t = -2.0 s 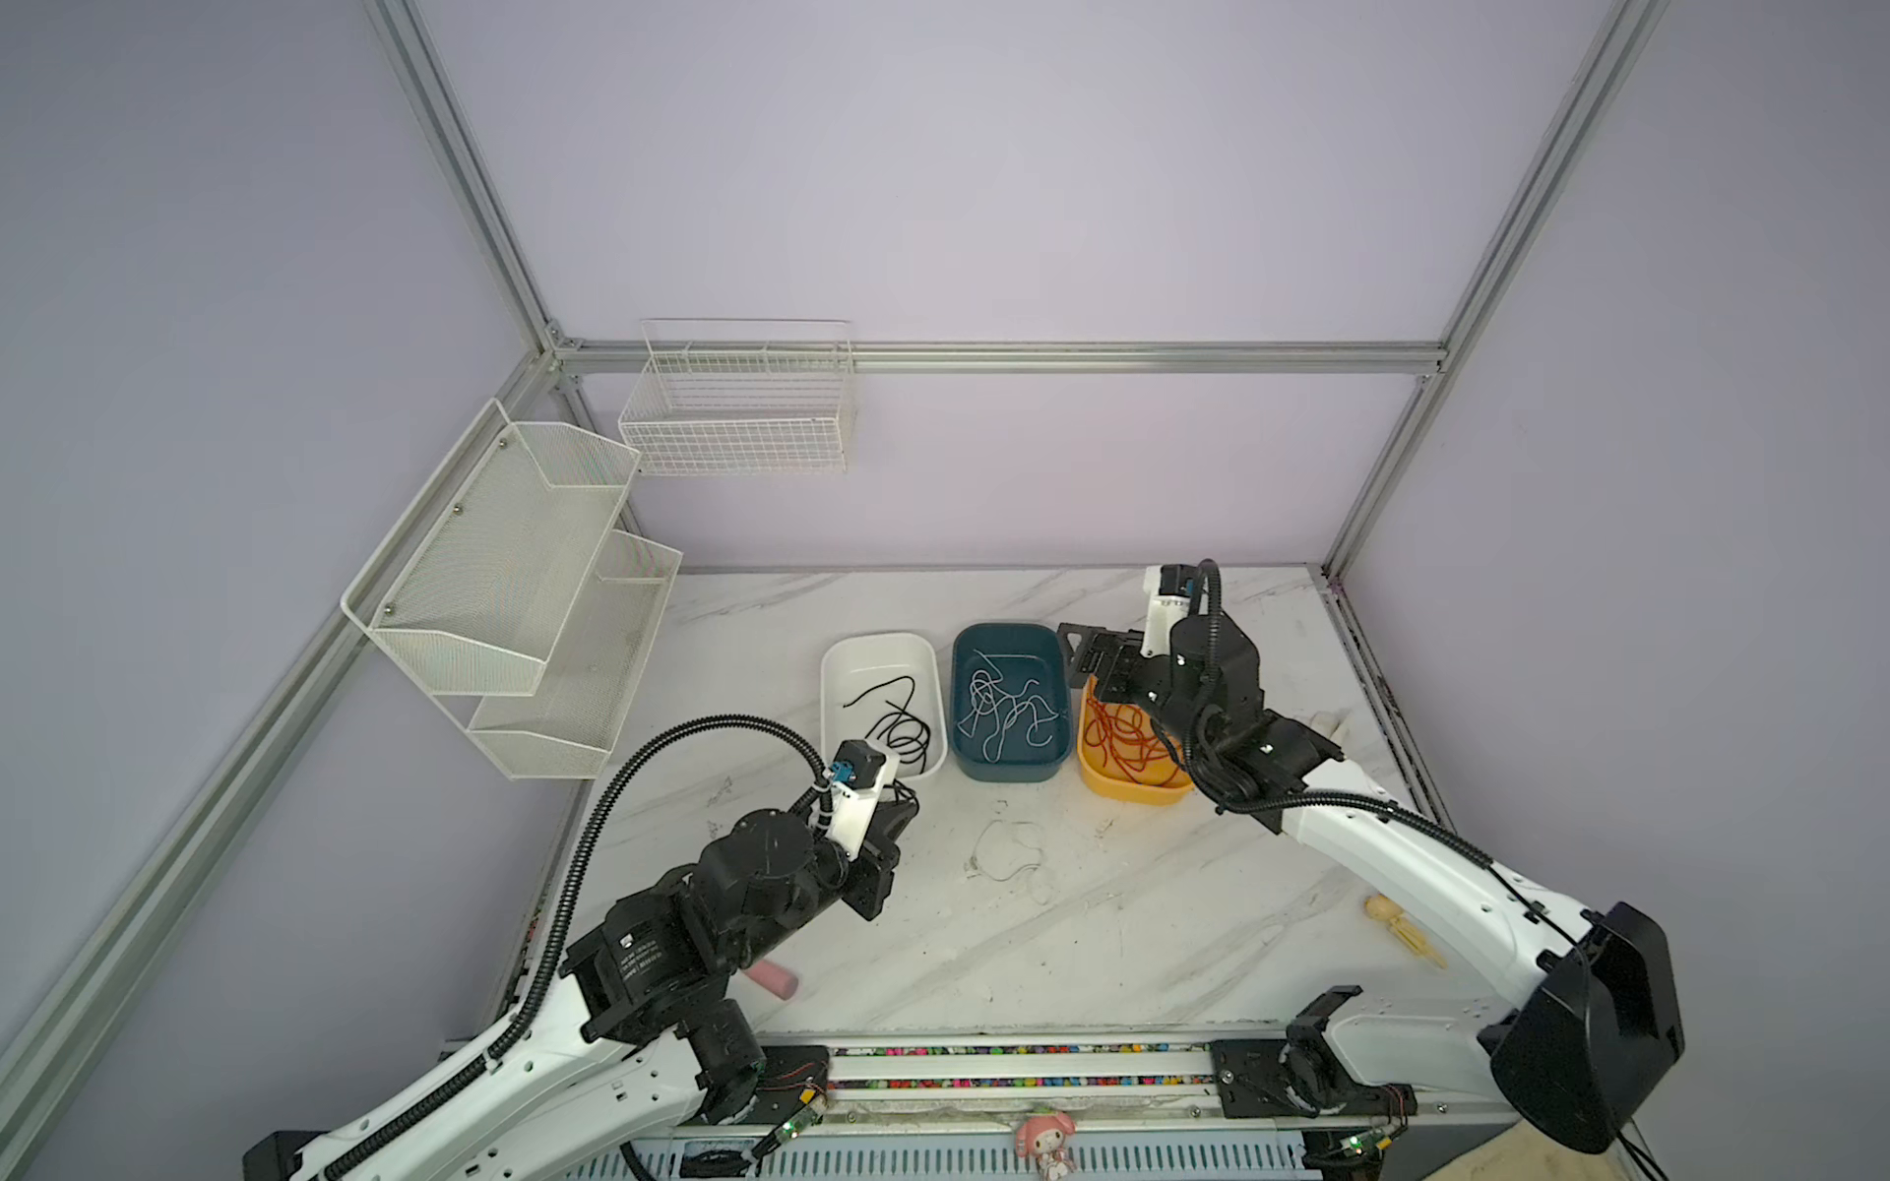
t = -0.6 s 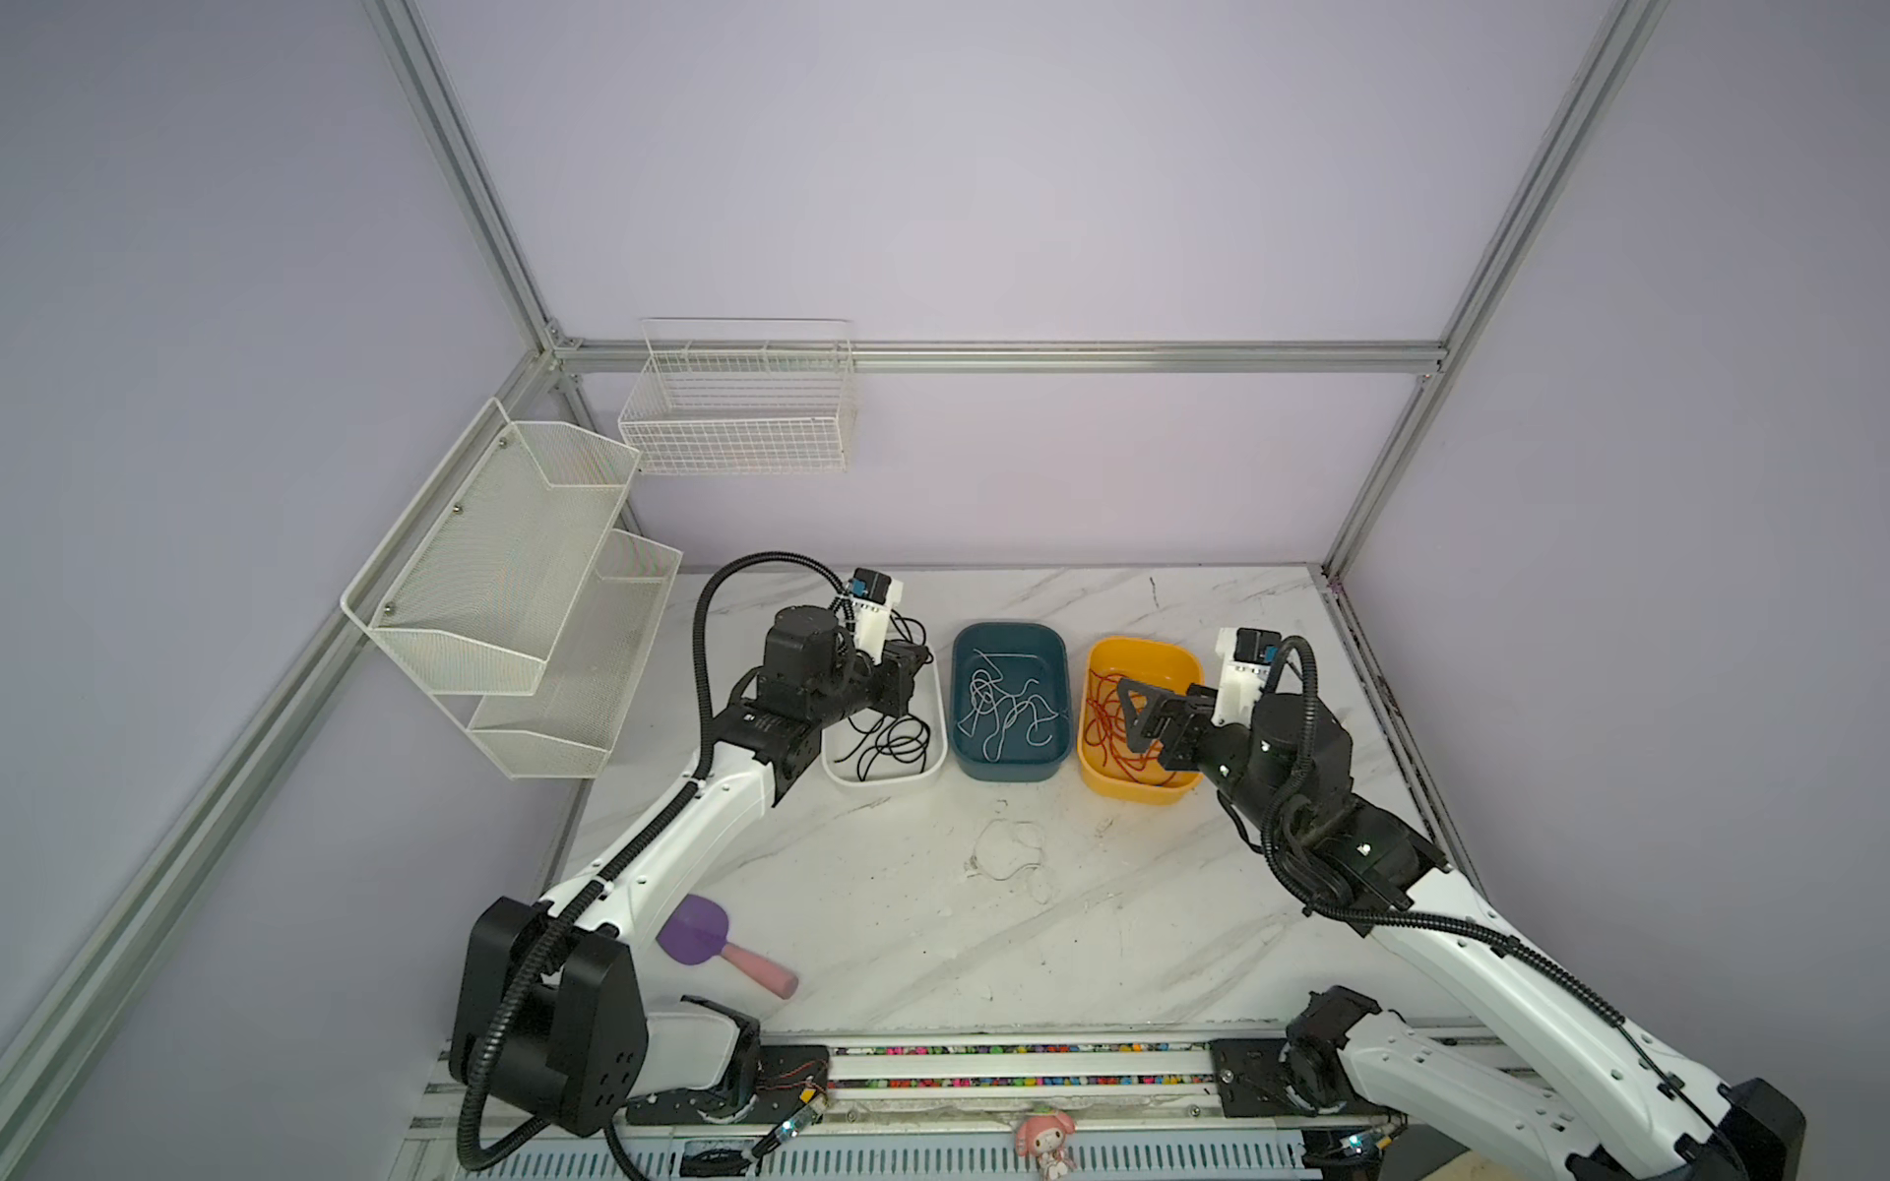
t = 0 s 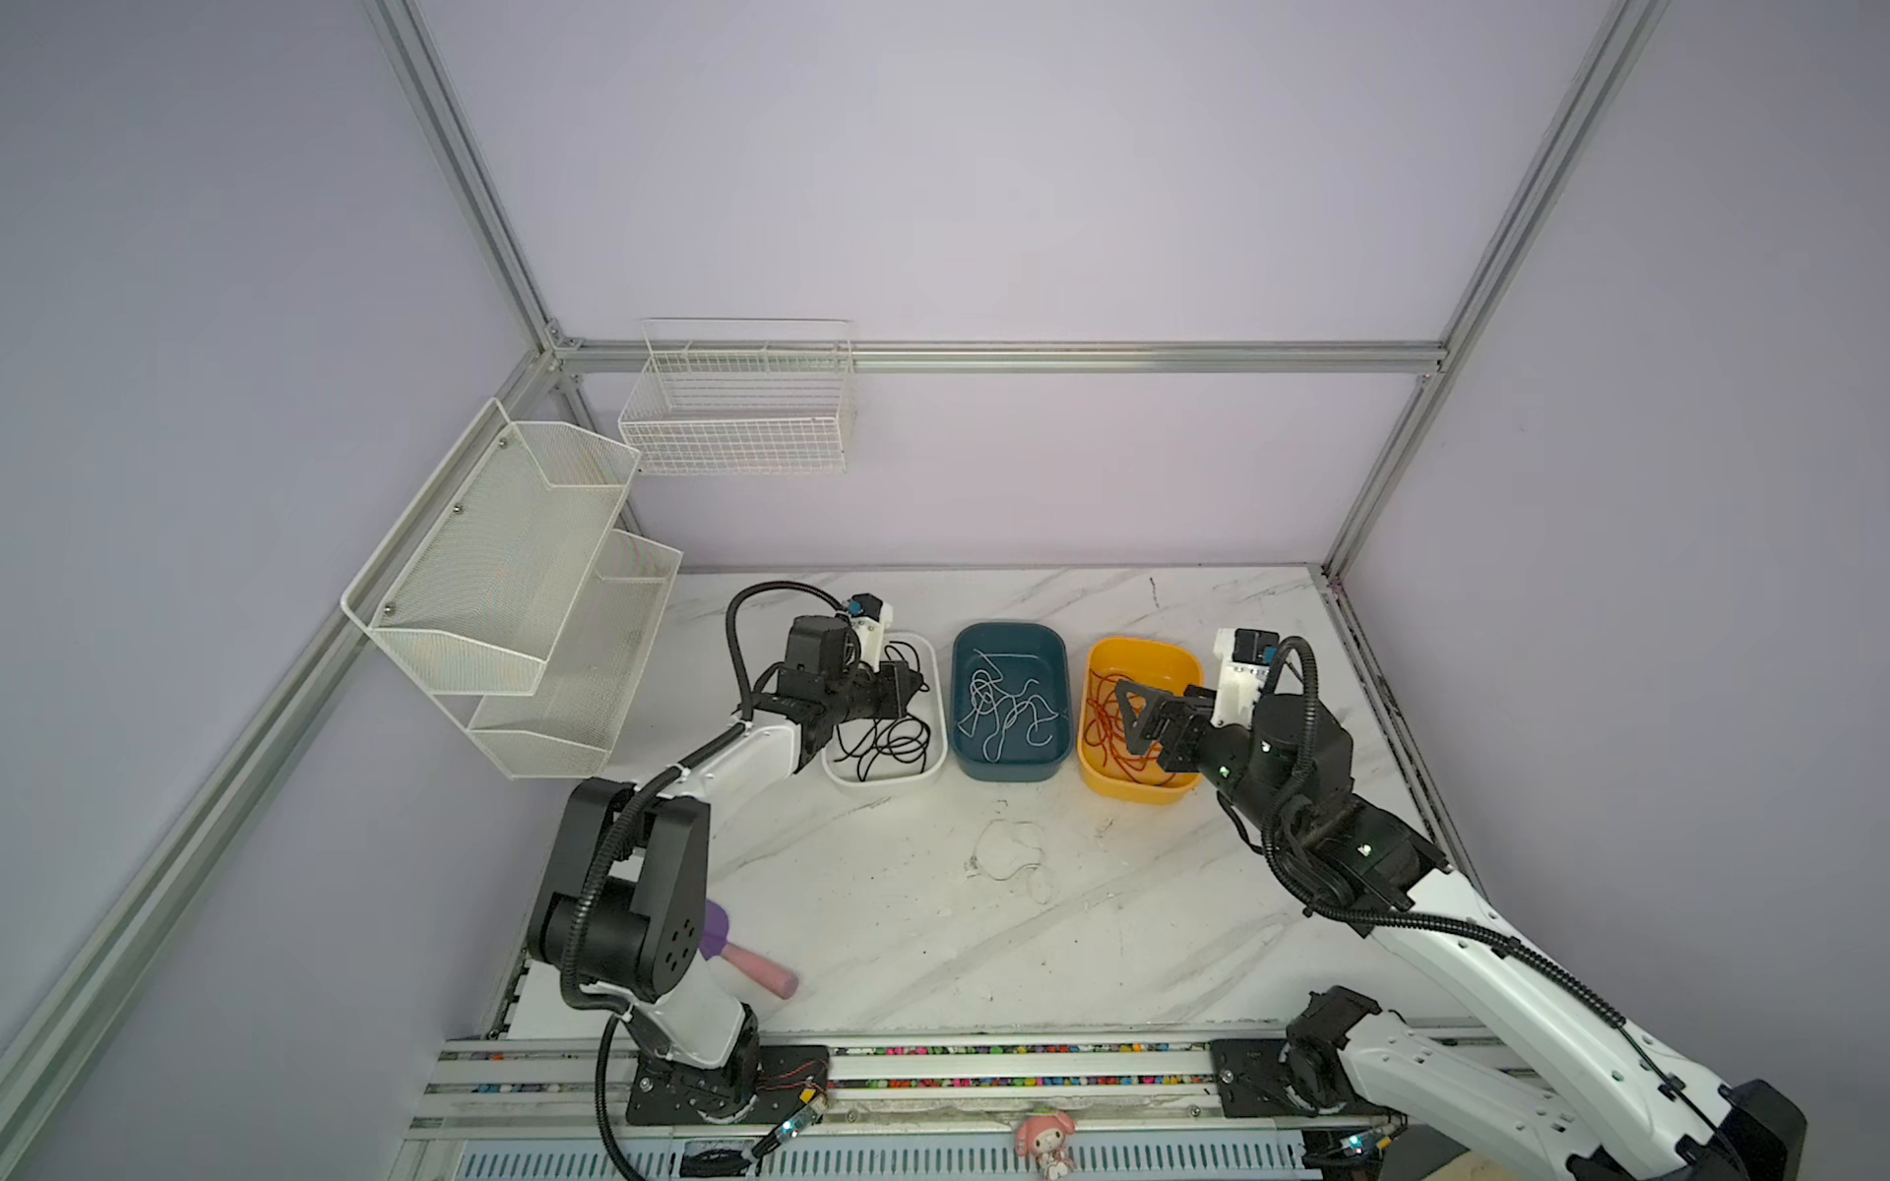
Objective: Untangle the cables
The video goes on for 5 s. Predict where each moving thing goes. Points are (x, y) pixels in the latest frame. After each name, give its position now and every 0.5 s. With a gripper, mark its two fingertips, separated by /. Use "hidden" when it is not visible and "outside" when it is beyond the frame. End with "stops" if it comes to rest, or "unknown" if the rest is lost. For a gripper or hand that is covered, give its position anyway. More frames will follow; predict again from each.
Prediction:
black cable: (898, 676) (893, 704) (889, 732) stops
robot's left gripper: (919, 679)/(921, 679) (922, 722)/(923, 722) (918, 733)/(927, 730) (895, 709)/(923, 701) (879, 694)/(924, 679) (838, 694)/(896, 683) (852, 662)/(927, 671) (867, 662)/(924, 680) (861, 645)/(935, 663) (822, 648)/(908, 659) (786, 691)/(873, 703)
robot's right gripper: (1120, 686)/(1186, 690) (1120, 688)/(1186, 692) (1119, 689)/(1185, 693) (1118, 689)/(1184, 693) (1109, 691)/(1174, 694) (1100, 693)/(1164, 694) (1079, 698)/(1134, 690) (1063, 717)/(1106, 703) (1026, 753)/(1066, 732) (1031, 778)/(1076, 762) (1017, 842)/(1063, 828)

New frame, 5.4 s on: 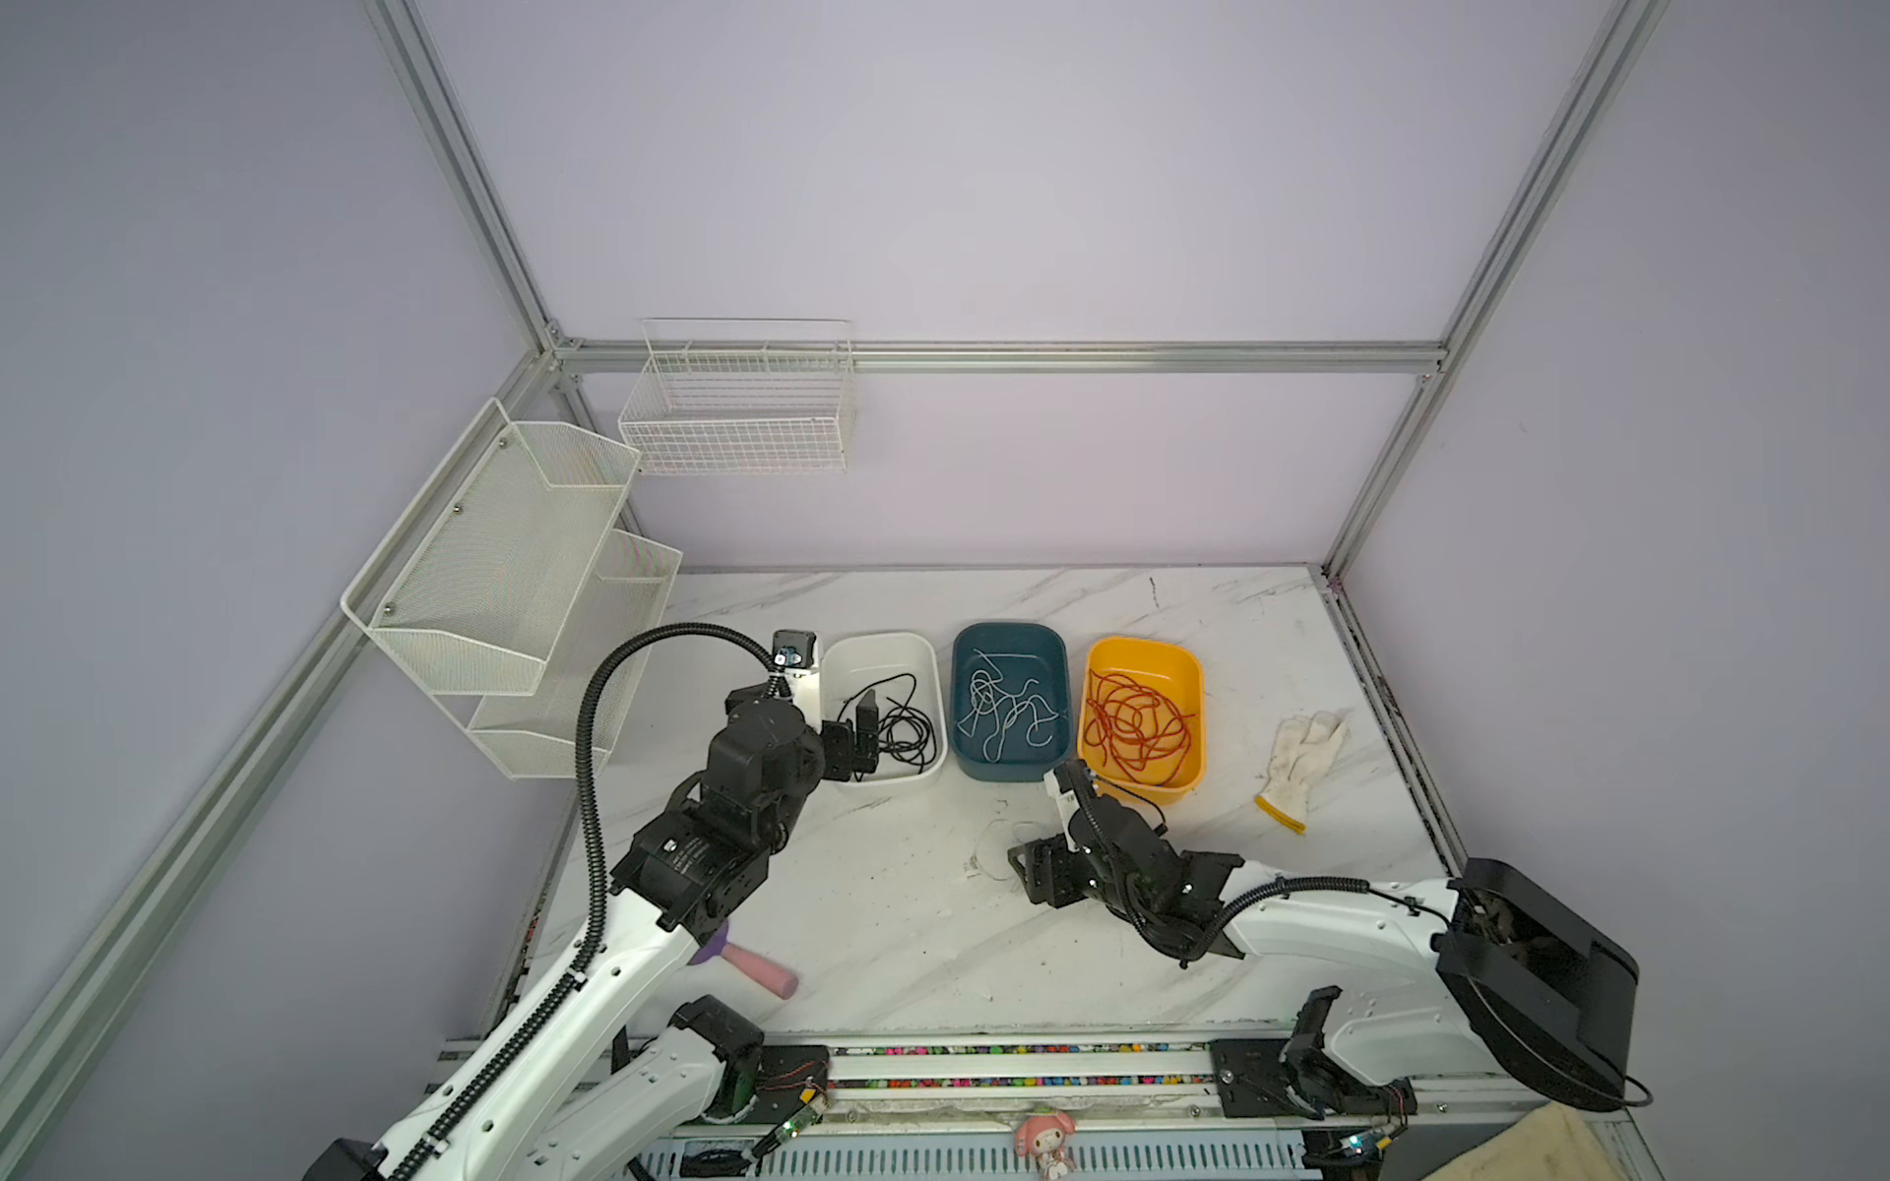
white cable: (1007, 847) (1007, 847) (1007, 847) (1006, 847) (1001, 845) (1002, 828) (1010, 786) (1007, 715) (1016, 682) (1004, 709) (1007, 717)
robot's right gripper: (1011, 854)/(1057, 841) (1012, 852)/(1051, 840) (1012, 843)/(1046, 833) (1013, 839)/(1037, 831) (1020, 835)/(1026, 833) (1022, 808)/(1024, 807) (1039, 756)/(1041, 755) (1024, 684)/(1026, 684) (1039, 651)/(1041, 651) (1028, 681)/(1030, 681) (1020, 681)/(1033, 680)

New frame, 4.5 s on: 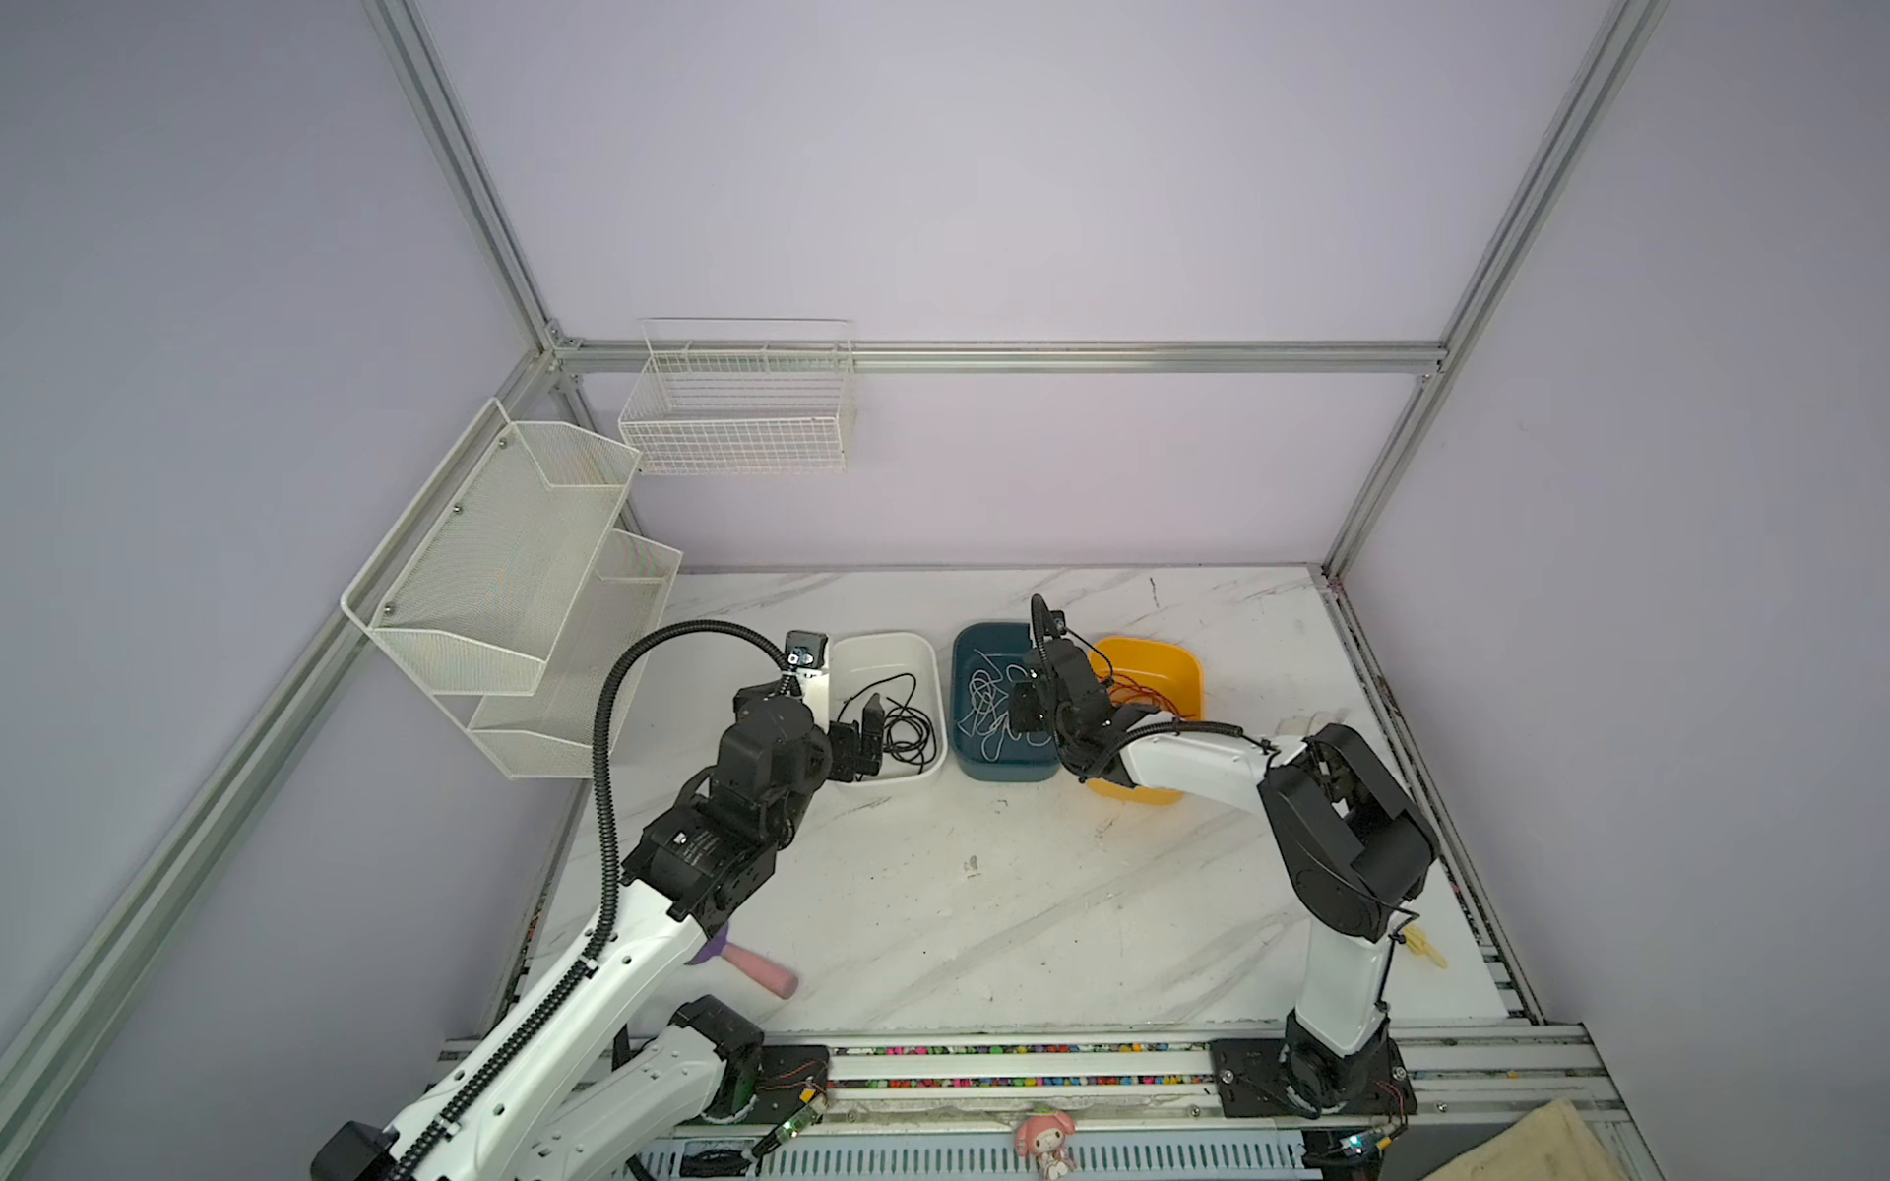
robot's left gripper: (789, 684)/(876, 699) (789, 684)/(876, 699) (790, 684)/(876, 699) (791, 686)/(878, 700) (762, 703)/(850, 708) (686, 712)/(771, 692) (655, 725)/(733, 702) (680, 728)/(754, 707) (720, 727)/(792, 721) stops
robot's right gripper: (1028, 681)/(1030, 681) (1020, 681)/(1033, 680) (1016, 631)/(1057, 629) (1063, 598)/(1139, 598) (1155, 614)/(1237, 633) (1196, 629)/(1276, 656) (1210, 627)/(1288, 660) (1208, 630)/(1284, 662) (1220, 633)/(1296, 662) (1220, 659)/(1294, 679) (1208, 684)/(1279, 695)

